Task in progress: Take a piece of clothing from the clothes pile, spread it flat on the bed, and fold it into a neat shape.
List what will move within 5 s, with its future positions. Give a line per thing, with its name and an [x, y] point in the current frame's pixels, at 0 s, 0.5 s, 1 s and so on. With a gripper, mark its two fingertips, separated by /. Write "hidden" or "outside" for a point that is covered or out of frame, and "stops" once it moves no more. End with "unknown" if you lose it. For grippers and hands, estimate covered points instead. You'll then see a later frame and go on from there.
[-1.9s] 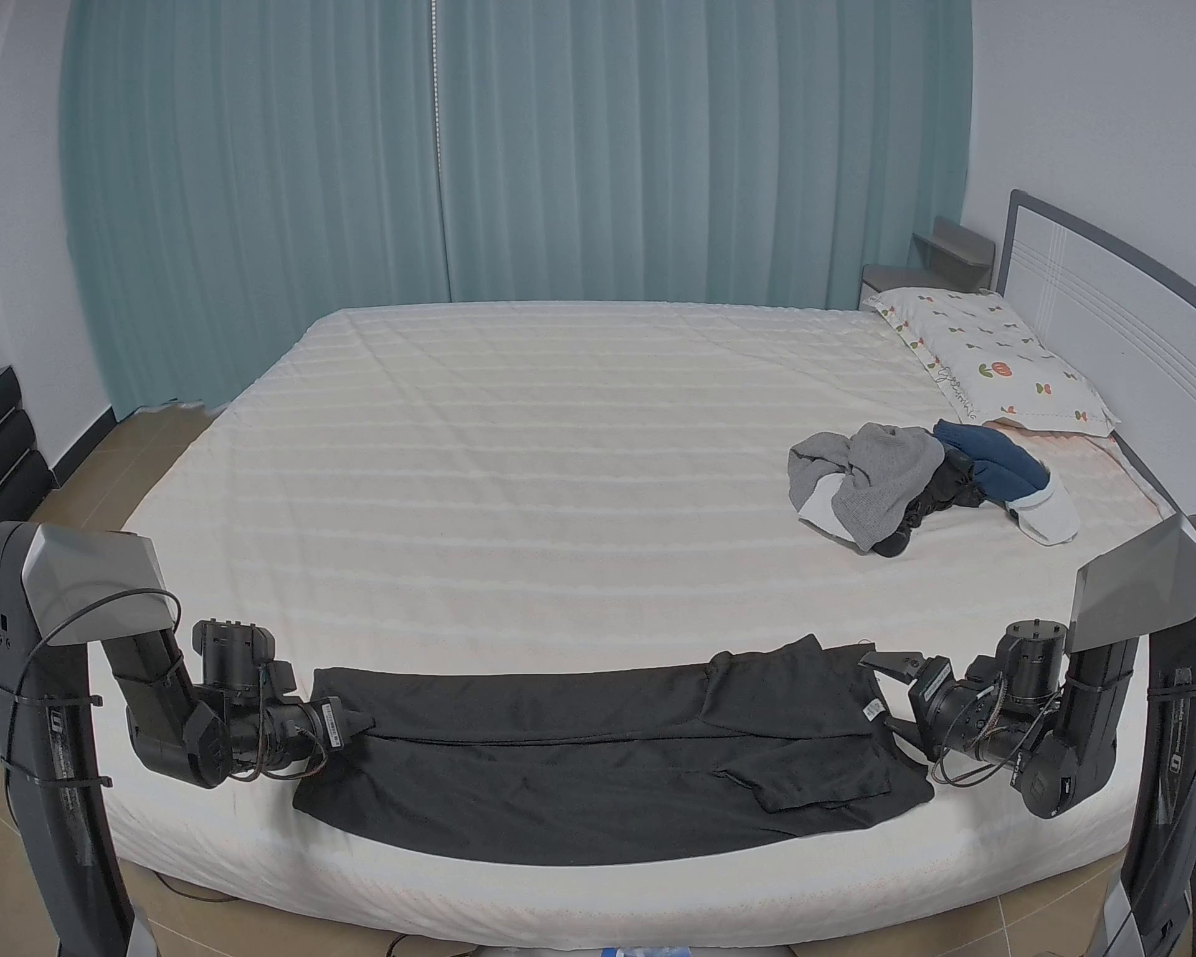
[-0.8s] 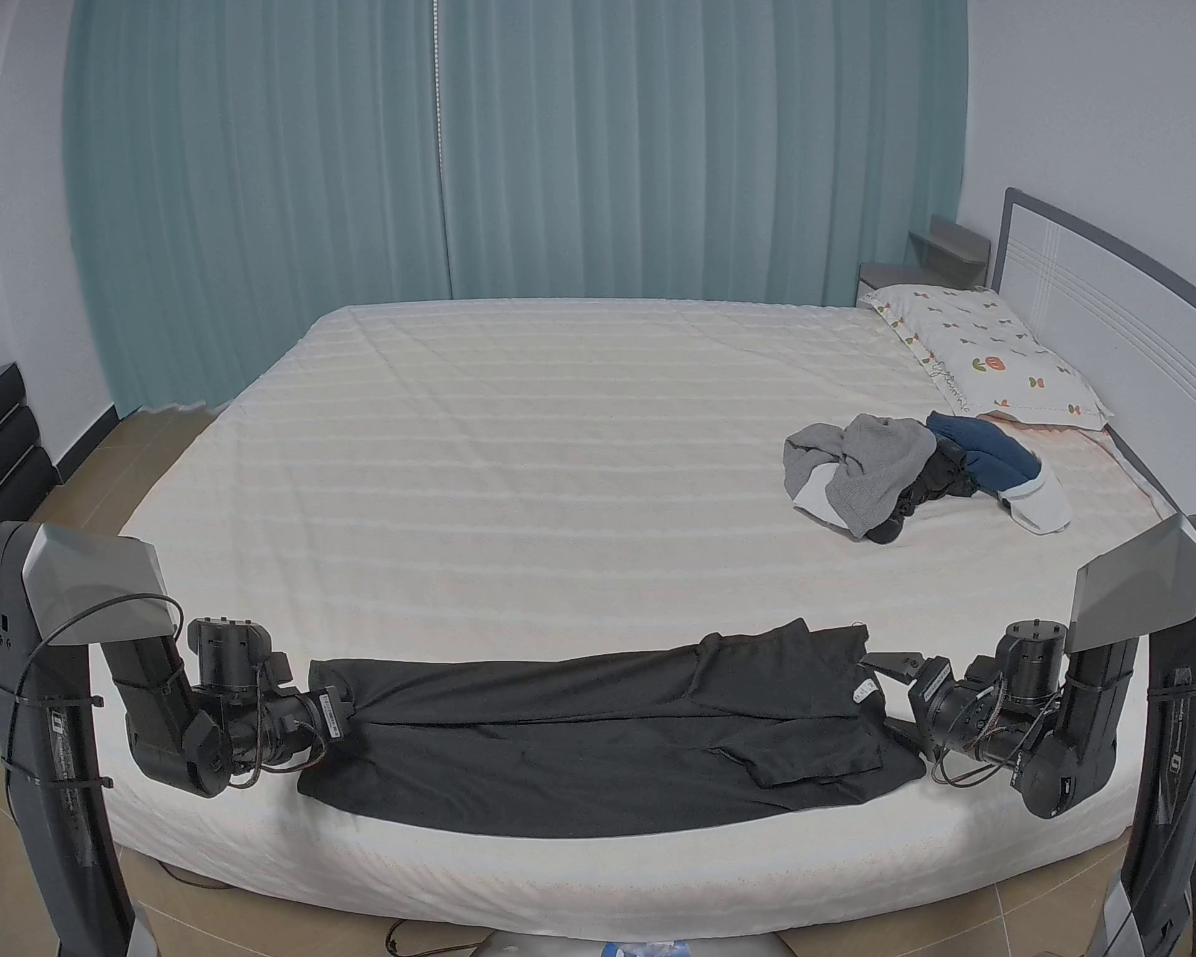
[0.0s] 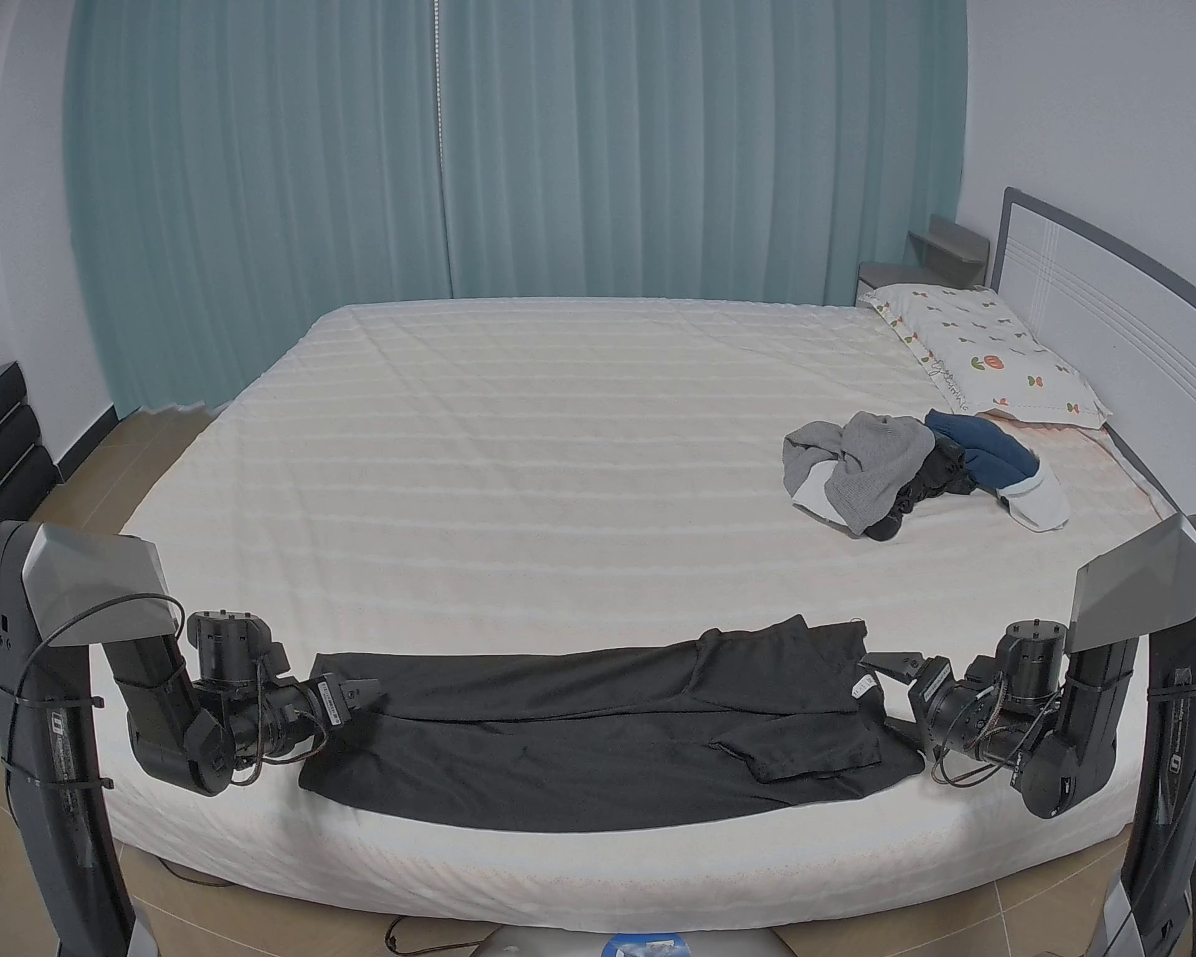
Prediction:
black shirt: [615, 727] [615, 727] [616, 722] [620, 695] [604, 695] [562, 695] [512, 697] [469, 699] [467, 707] [467, 707] [532, 708]
robot's left gripper: [320, 704]/[378, 687] [345, 690]/[349, 689] [347, 685]/[352, 684] [358, 666]/[363, 663] [373, 661]/[378, 659] [404, 653]/[409, 651] [469, 634]/[476, 632] [537, 630]/[544, 628] [519, 661]/[605, 625] [435, 668]/[510, 612] [352, 687]/[397, 613]

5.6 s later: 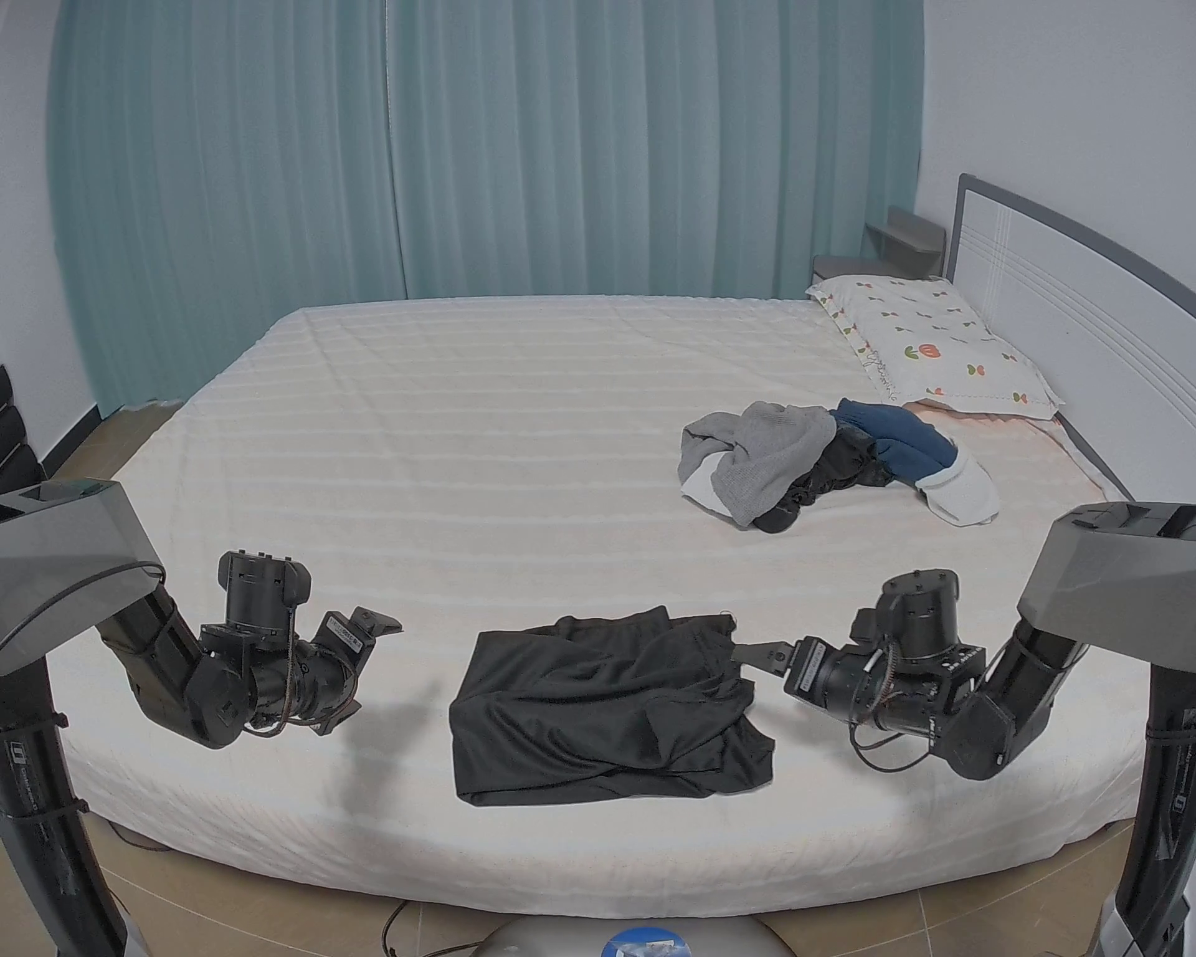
black shirt: [609, 710] [650, 712] [691, 715] [716, 716] [718, 716] [719, 716] [721, 716] [724, 725] [728, 735] [731, 744] [731, 744]
robot's right gripper: [742, 644]/[800, 678] [698, 657]/[782, 647] [752, 683]/[835, 663] [831, 719]/[910, 703] [871, 707]/[941, 710] [826, 698]/[884, 718] [874, 723]/[877, 724] [865, 723]/[904, 731] [820, 636]/[881, 654] [772, 620]/[834, 641] [773, 638]/[835, 653]

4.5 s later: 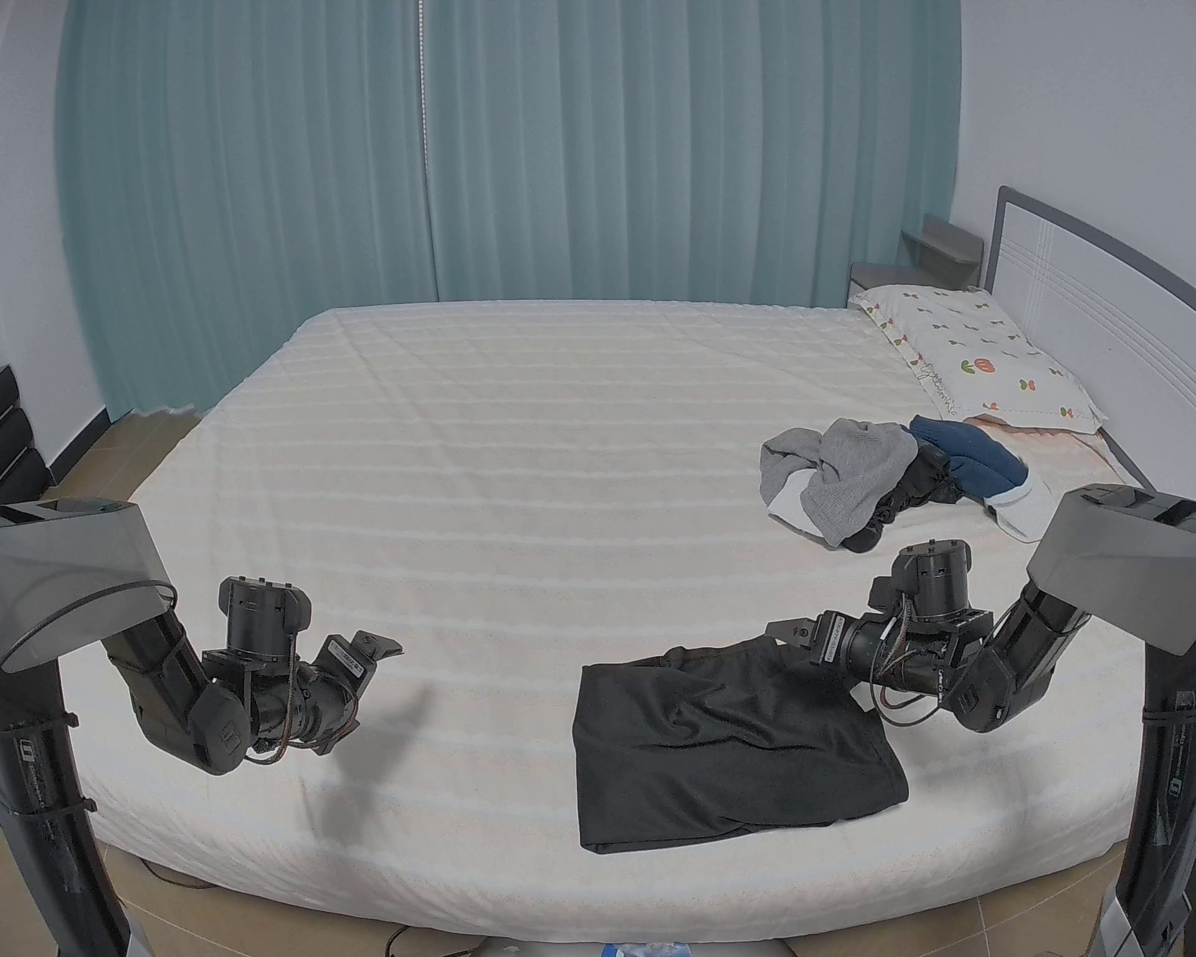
black shirt: [731, 744] [731, 744] [731, 744] [735, 742] [738, 741] [736, 742] [736, 737] [725, 716] [688, 716] [633, 720] [620, 729]
robot's left gripper: [357, 721]/[398, 651] [357, 721]/[398, 651] [357, 721]/[398, 651] [357, 721]/[398, 651] [357, 721]/[398, 651] [358, 724]/[401, 655] [360, 725]/[404, 657] [363, 720]/[406, 651] [379, 723]/[425, 655] [392, 690]/[442, 624] [433, 655]/[493, 603]
robot's right gripper: [772, 620]/[834, 641] [773, 638]/[835, 653] [827, 637]/[830, 638] [850, 619]/[854, 620] [866, 622]/[869, 623] [833, 618]/[883, 644] [848, 609]/[891, 657] [849, 602]/[891, 652] [846, 610]/[889, 659] [826, 627]/[872, 673] [806, 646]/[856, 688]

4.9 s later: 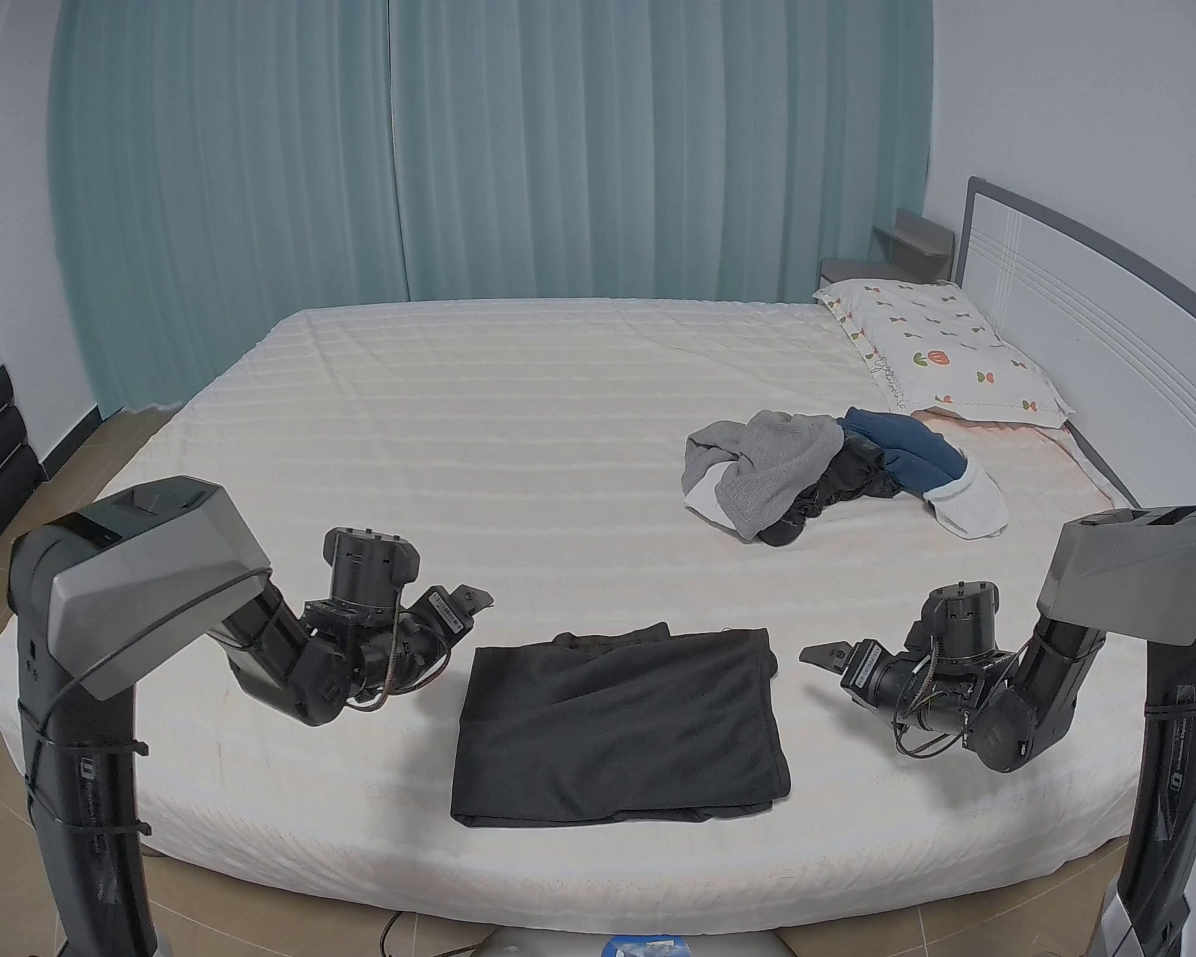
robot's left gripper: [426, 657]/[485, 602] [458, 666]/[521, 619] [477, 646]/[481, 643] [465, 646]/[469, 643] [463, 646]/[467, 643] [463, 646]/[467, 643] [444, 663]/[486, 628] [431, 683]/[487, 629] [392, 668]/[441, 609] stops
robot's right gripper: [807, 646]/[857, 688] [808, 644]/[858, 684] [796, 624]/[847, 663] [733, 603]/[789, 638] [738, 615]/[763, 630] [763, 606]/[766, 608] [751, 599]/[779, 617] [761, 661]/[819, 693] [749, 747]/[809, 766] [788, 776]/[791, 777] [799, 781]/[802, 781]

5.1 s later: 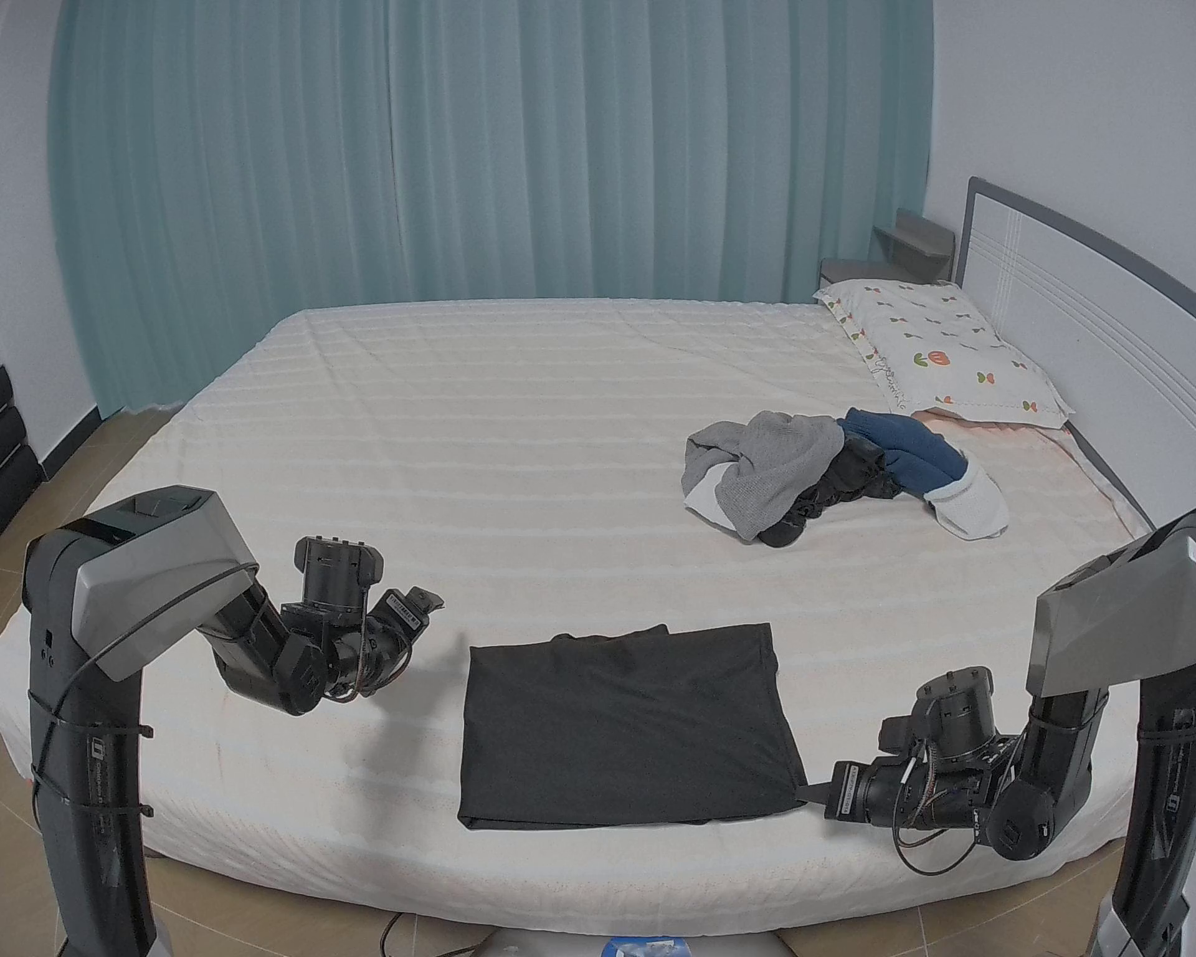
robot's left gripper: [390, 664]/[438, 605] [390, 664]/[438, 605] [390, 665]/[438, 605] [390, 665]/[439, 606] [390, 665]/[439, 606] [390, 665]/[439, 606] [394, 673]/[445, 615] [415, 707]/[474, 658] [452, 736]/[523, 707] [457, 740]/[530, 712] [471, 734]/[519, 714]
robot's right gripper: [800, 783]/[803, 783] [762, 730]/[823, 744] [740, 599]/[803, 625] [735, 604]/[784, 625] [765, 603]/[769, 605] [768, 603]/[772, 605] [776, 593]/[832, 632] [864, 655]/[903, 699] [881, 705]/[911, 756] stops

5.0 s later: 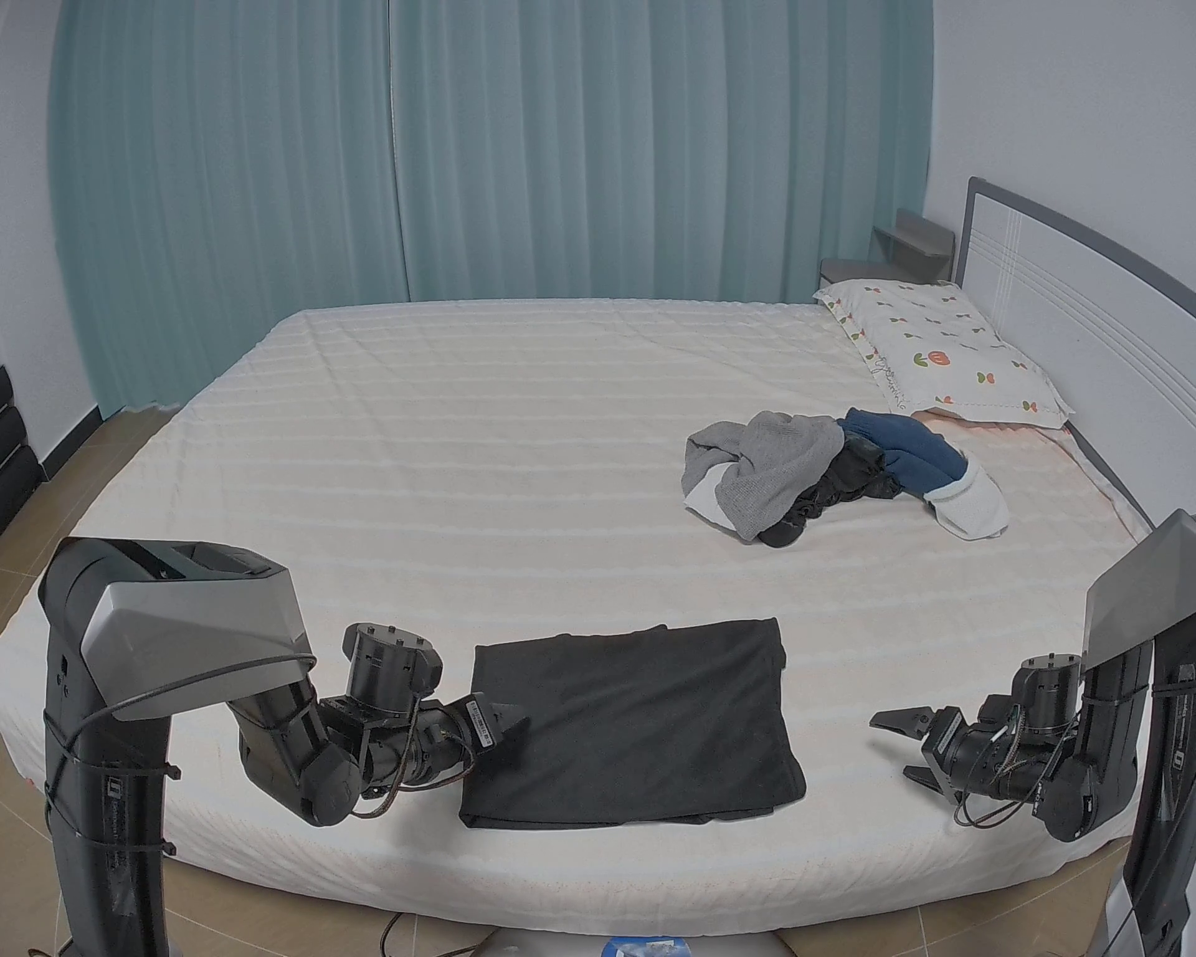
black shirt: [632, 723] [632, 723] [633, 720] [639, 701] [626, 680] [619, 676] [605, 671] [605, 675] [598, 675] stops
robot's left gripper: [471, 734]/[519, 714] [492, 724]/[497, 722] [491, 723]/[496, 721] [488, 720]/[493, 718] [480, 683]/[484, 680] [471, 669]/[475, 666] [460, 654]/[464, 650] [458, 651]/[462, 647] [450, 648]/[454, 645] [448, 651]/[452, 648] [451, 665]/[455, 661]

